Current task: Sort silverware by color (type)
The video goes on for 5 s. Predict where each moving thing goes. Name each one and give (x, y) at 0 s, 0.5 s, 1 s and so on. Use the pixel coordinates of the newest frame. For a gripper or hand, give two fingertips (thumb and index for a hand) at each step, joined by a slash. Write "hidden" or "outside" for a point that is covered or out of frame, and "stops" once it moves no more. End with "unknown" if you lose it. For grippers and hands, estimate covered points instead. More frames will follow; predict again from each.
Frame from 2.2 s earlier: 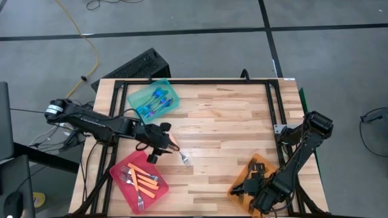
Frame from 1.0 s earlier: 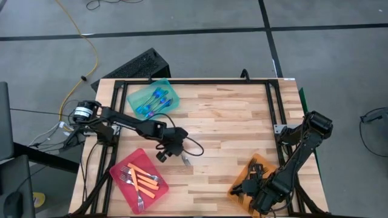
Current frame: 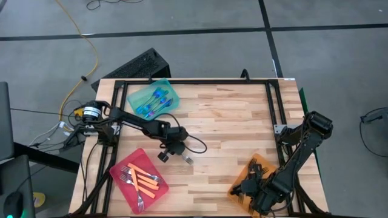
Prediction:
orange-handled fork: (179, 148) (182, 146) (176, 158) (152, 173) (148, 175) (144, 176) (144, 173) (145, 172) stops
robot's left gripper: (180, 152)/(179, 153) (185, 150)/(185, 150) (181, 159)/(181, 160) (154, 179)/(153, 180) (142, 177)/(142, 178) (143, 176)/(142, 177) (147, 176)/(146, 177) (149, 174)/(149, 175) (149, 174)/(149, 175) (148, 173)/(147, 174) (152, 172)/(149, 176)
robot's right gripper: (248, 190)/(248, 182) (246, 189)/(246, 181) (246, 189)/(246, 181) (246, 188)/(245, 180) (243, 186)/(243, 177) stops

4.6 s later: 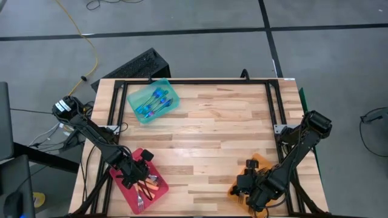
robot's left gripper: (148, 173)/(147, 175) (153, 173)/(150, 177) (163, 180)/(161, 186) (149, 162)/(146, 169) (132, 139)/(129, 145) (121, 130)/(117, 135) (121, 124)/(118, 129) (134, 139)/(131, 144) (139, 145)/(137, 150) (139, 149)/(136, 154) (143, 152)/(140, 156)
robot's right gripper: (242, 185)/(242, 177) (239, 188)/(239, 179) (218, 186)/(217, 175) (220, 155)/(219, 144) (239, 131)/(237, 121) (261, 117)/(257, 109) (271, 112)/(268, 105) (262, 113)/(261, 107) (247, 121)/(247, 115) (243, 126)/(243, 120) (243, 128)/(243, 121)

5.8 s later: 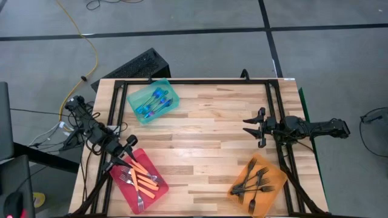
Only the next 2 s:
human hand: outside outside (2, 206)/(14, 201) (4, 203)/(18, 198) (6, 200)/(20, 196)

